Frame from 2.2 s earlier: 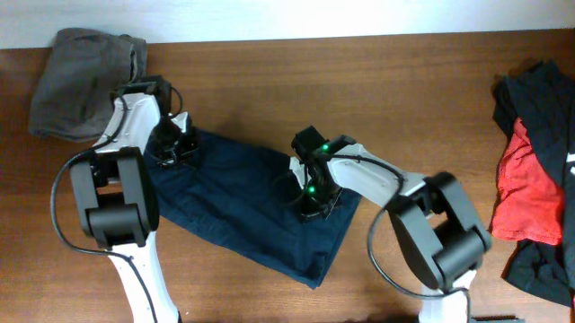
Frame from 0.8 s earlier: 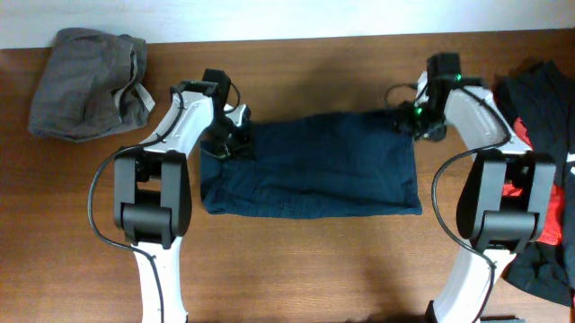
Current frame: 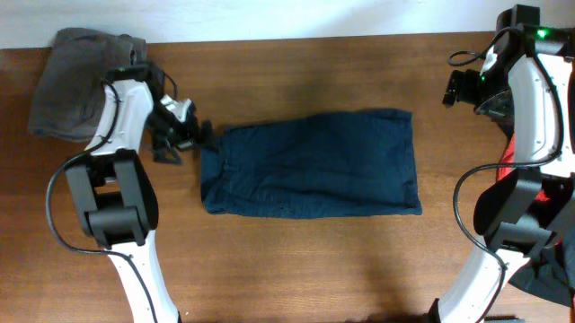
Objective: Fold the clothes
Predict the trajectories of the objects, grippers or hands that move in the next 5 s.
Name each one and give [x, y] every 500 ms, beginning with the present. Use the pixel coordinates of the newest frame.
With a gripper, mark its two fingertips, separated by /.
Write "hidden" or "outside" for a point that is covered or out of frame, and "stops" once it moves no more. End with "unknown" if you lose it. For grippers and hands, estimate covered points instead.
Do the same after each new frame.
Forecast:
navy blue shorts: [312, 167] [313, 167] [308, 162] [294, 151] [290, 139] [292, 127] [310, 112] [331, 108] [348, 115] [357, 121] [364, 126]
robot's left gripper: [184, 162]/[219, 150] [210, 174]/[239, 161] [236, 173]/[238, 173] [211, 160]/[212, 160] [204, 138]/[204, 138] [219, 112]/[220, 111] [261, 82]/[262, 82] [322, 77]/[323, 77] [343, 97]/[344, 98] [377, 127]/[396, 132] [364, 118]/[394, 126]
robot's right gripper: [447, 105]/[491, 119] [448, 105]/[492, 118] [441, 121]/[484, 134] [414, 142]/[451, 157] [385, 139]/[417, 152] [350, 140]/[383, 146] [349, 145]/[382, 152] [351, 144]/[381, 153] [385, 109]/[415, 124] [401, 103]/[433, 121] [427, 95]/[459, 115]

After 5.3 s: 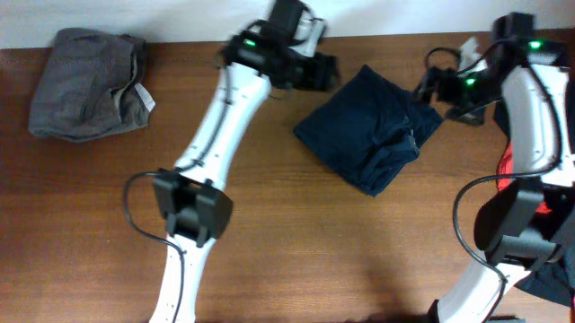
navy blue shorts: [368, 129] [368, 129] [368, 129] [383, 125] [402, 122] [407, 121] [407, 121] [380, 136] [348, 149] stops
robot's left gripper: [303, 77]/[335, 77] [250, 78]/[281, 75] [250, 79]/[282, 77] [250, 79]/[282, 77] [250, 78]/[281, 78] [250, 77]/[281, 78] [250, 77]/[282, 78] [250, 77]/[282, 77] [248, 85]/[280, 85] [257, 131]/[287, 128] [289, 152]/[315, 149]
robot's right gripper: [406, 101]/[441, 116] [372, 141]/[402, 163] [376, 125]/[401, 145] [410, 123]/[410, 123] [433, 111]/[469, 117] [424, 81]/[424, 81] [386, 117]/[386, 117] [357, 143]/[357, 143] [317, 148]/[330, 145] [365, 93]/[404, 91] [390, 95]/[429, 98]

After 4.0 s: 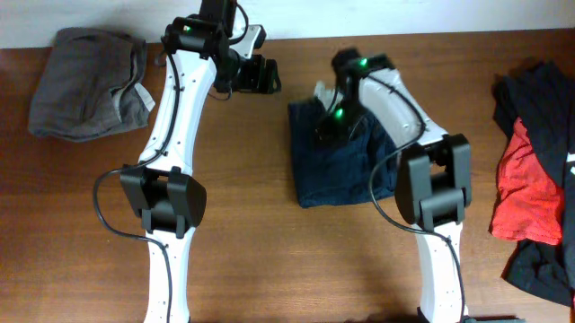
navy blue shorts: [346, 150] [346, 150] [346, 150] [348, 150] [354, 148] [333, 133] [276, 100] [213, 76] [168, 62] [148, 57] [135, 58]
robot's left gripper: [248, 87]/[280, 87] [261, 134]/[290, 130] [289, 152]/[315, 149] [293, 155]/[319, 148] [316, 157]/[317, 157] [297, 130]/[298, 130] [235, 99]/[235, 99] [173, 67]/[174, 68] [130, 65]/[131, 65] [115, 57]/[116, 57] [93, 62]/[94, 62]
robot's right gripper: [315, 144]/[333, 140] [370, 92]/[408, 92] [390, 95]/[429, 98] [390, 95]/[429, 98] [390, 95]/[429, 98] [390, 96]/[429, 99] [390, 100]/[429, 103] [391, 103]/[430, 107] stops

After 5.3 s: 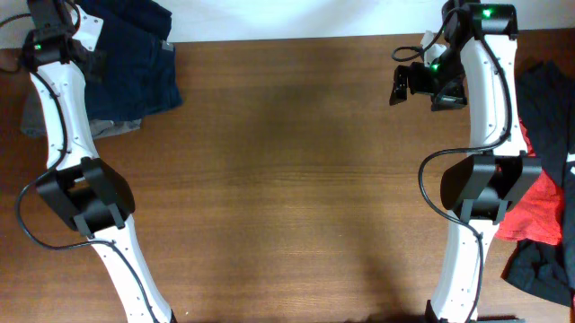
navy blue shorts: [128, 60] [125, 52] [121, 49] [105, 51] [106, 57] [111, 64] [117, 71] [117, 71] [117, 71] [112, 67] [101, 60]
robot's left gripper: [87, 63]/[88, 64] [88, 50]/[89, 51] [82, 42]/[83, 42] [60, 48]/[62, 48] [44, 48]/[47, 49] [24, 45]/[57, 50] [39, 68]/[84, 70] [50, 95]/[89, 91] [81, 106]/[105, 101] [73, 77]/[77, 77] [64, 72]/[67, 71]

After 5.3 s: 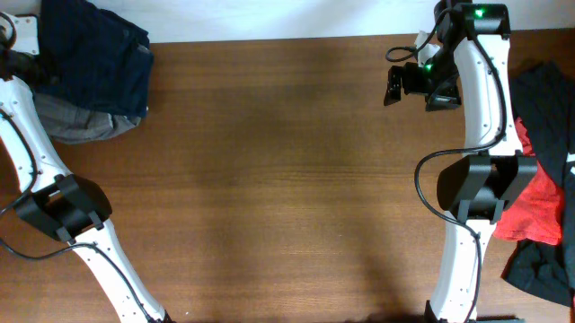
navy blue shorts: [94, 59] [92, 65] [95, 74] stops
robot's left gripper: [50, 67]/[54, 67] [43, 74]/[47, 73] [8, 88]/[38, 82] [55, 49]/[74, 48] [69, 47]/[69, 47] [68, 64]/[68, 64] [101, 41]/[101, 41] [112, 57]/[113, 57] [67, 44]/[70, 43] [65, 94]/[69, 93] [34, 64]/[78, 54]

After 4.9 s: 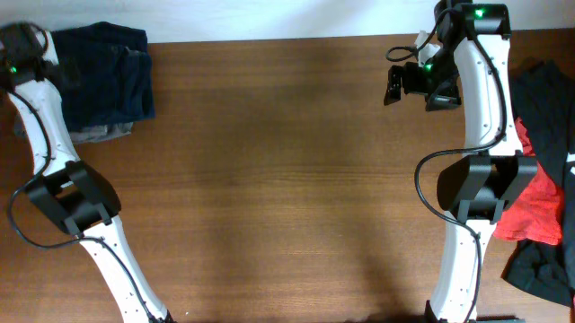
robot's left gripper: [48, 80]/[77, 72] [19, 14]/[76, 6] [35, 36]/[88, 28] stops
robot's right gripper: [385, 102]/[425, 108] [381, 93]/[420, 102] [381, 118]/[432, 112] [398, 144]/[453, 137] [398, 144]/[453, 137] [395, 135]/[450, 128] [396, 127]/[450, 112] [428, 132]/[490, 119] [408, 178]/[461, 169] [399, 199]/[448, 190] [403, 190]/[453, 182]

